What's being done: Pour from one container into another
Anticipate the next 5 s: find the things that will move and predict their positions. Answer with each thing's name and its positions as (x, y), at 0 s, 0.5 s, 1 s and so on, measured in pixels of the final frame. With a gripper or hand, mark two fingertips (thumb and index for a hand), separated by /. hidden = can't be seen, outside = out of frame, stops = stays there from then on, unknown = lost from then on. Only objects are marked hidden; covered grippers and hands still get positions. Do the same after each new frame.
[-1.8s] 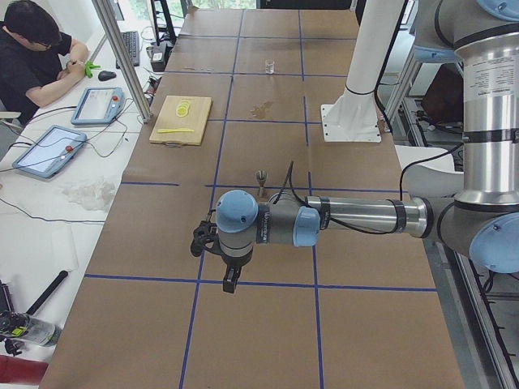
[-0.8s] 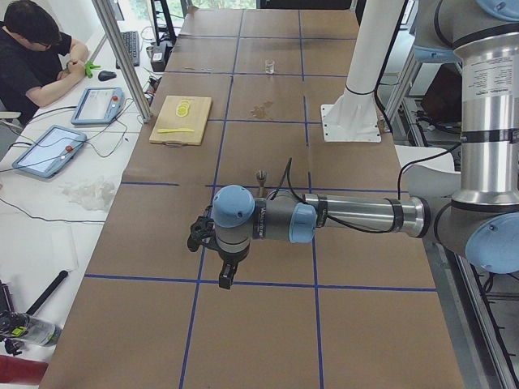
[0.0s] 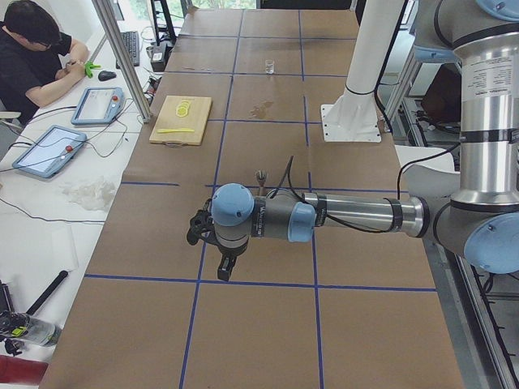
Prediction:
human hand on the left: (78, 64)/(84, 64) (76, 65)/(82, 65) (76, 66)/(82, 66) (77, 66)/(82, 66) (77, 66)/(83, 66) (77, 66)/(83, 66) (74, 64)/(79, 62) (71, 62)/(76, 59) stops
robot's left gripper: (227, 274)/(238, 245) (224, 271)/(235, 243) (203, 256)/(222, 232) (193, 243)/(215, 222) (194, 213)/(217, 195) (208, 190)/(228, 171) (229, 170)/(247, 152) (232, 167)/(249, 149) (235, 167)/(247, 147) (246, 177)/(254, 157) (254, 183)/(261, 165)

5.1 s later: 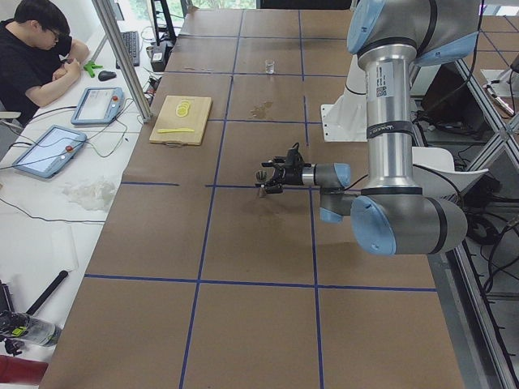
human hand on the left: (71, 62)/(75, 60) (74, 62)/(79, 62) (77, 62)/(83, 64) (81, 62)/(87, 66) (79, 61)/(85, 66) (77, 61)/(82, 66) (75, 60)/(81, 66) (76, 59)/(82, 66) (77, 60)/(83, 66) stops
human hand on the right: (59, 70)/(54, 77) (63, 69)/(59, 78) (67, 69)/(65, 78) (71, 68)/(70, 79) (70, 70)/(68, 80) (68, 72)/(66, 82) (67, 74)/(64, 83) (67, 74)/(63, 83) (68, 74)/(65, 83) stops
robot's left gripper: (255, 184)/(261, 166) (258, 185)/(263, 167) (258, 187)/(264, 170) (260, 189)/(265, 172) (260, 191)/(266, 175) (261, 192)/(267, 175) (262, 193)/(268, 177) (258, 194)/(264, 177) stops

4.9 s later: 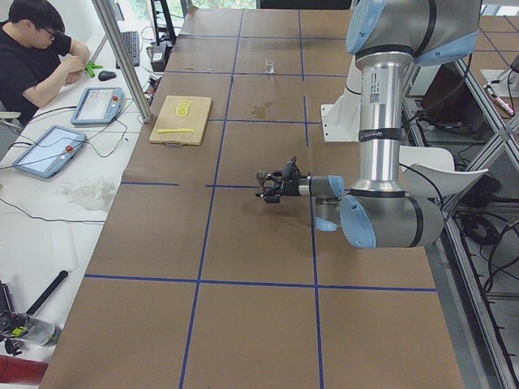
steel jigger: (261, 182) (261, 182) (261, 182) (261, 180) (263, 172) (262, 162) (259, 152) hidden hidden hidden hidden
robot's left gripper: (255, 194)/(261, 179) (255, 192)/(260, 180) (255, 191)/(259, 180) (255, 186)/(257, 183) (257, 178)/(259, 174) (258, 163)/(261, 160) (254, 153)/(258, 152) (251, 132)/(256, 132) (247, 105)/(251, 105) (245, 92)/(249, 92) (245, 89)/(250, 89)

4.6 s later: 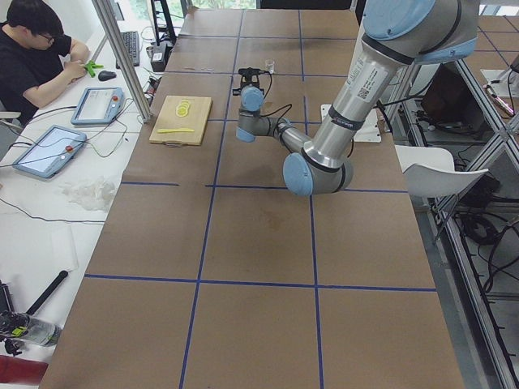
robot's right gripper: (262, 4)/outside (260, 0)/outside (258, 14)/(260, 9) (258, 29)/(262, 24) (261, 46)/(264, 40) (261, 52)/(264, 45) (261, 56)/(264, 49) (262, 61)/(264, 52) (262, 65)/(264, 55) (262, 70)/(264, 60) (262, 72)/(264, 62)

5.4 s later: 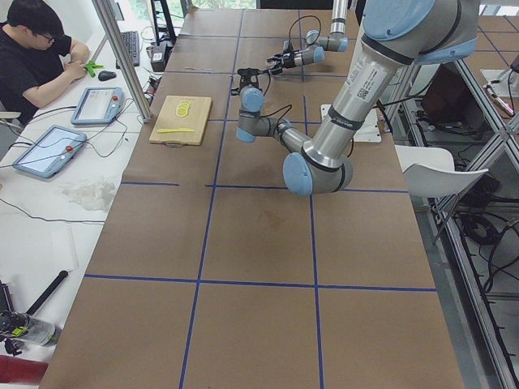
small clear glass: (270, 66) (270, 66) (270, 66) (270, 66) (270, 65) (270, 61) (270, 58) (262, 57) (253, 56) (247, 56) (243, 57)
human hand on the right: (73, 66)/(77, 72) (73, 66)/(77, 72) (73, 66)/(77, 72) (73, 66)/(77, 72) (73, 66)/(77, 72) (73, 66)/(77, 72) (73, 66)/(77, 72) (71, 68)/(72, 74) (68, 70)/(65, 77) (70, 69)/(66, 75) (78, 62)/(79, 64)
robot's right gripper: (263, 72)/(265, 62) (265, 73)/(266, 64) (264, 72)/(266, 65) (264, 71)/(265, 66) (264, 70)/(265, 65) (263, 66)/(264, 61) (264, 63)/(264, 57) (263, 60)/(262, 54) (253, 59)/(251, 52) (240, 61)/(238, 54) (234, 62)/(233, 54)

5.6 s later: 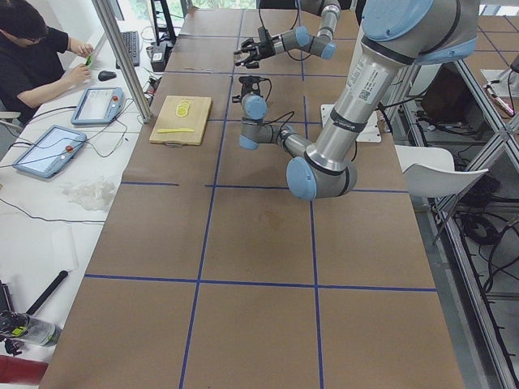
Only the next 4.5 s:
human hand on the right: (87, 55)/(92, 53) (86, 57)/(92, 57) (86, 59)/(91, 61) (86, 60)/(90, 64) stops
robot's right gripper: (233, 64)/(231, 55) (237, 68)/(235, 59) (240, 71)/(238, 61) (242, 73)/(240, 63) (242, 74)/(239, 63) (241, 73)/(239, 63) (241, 72)/(238, 61) stops

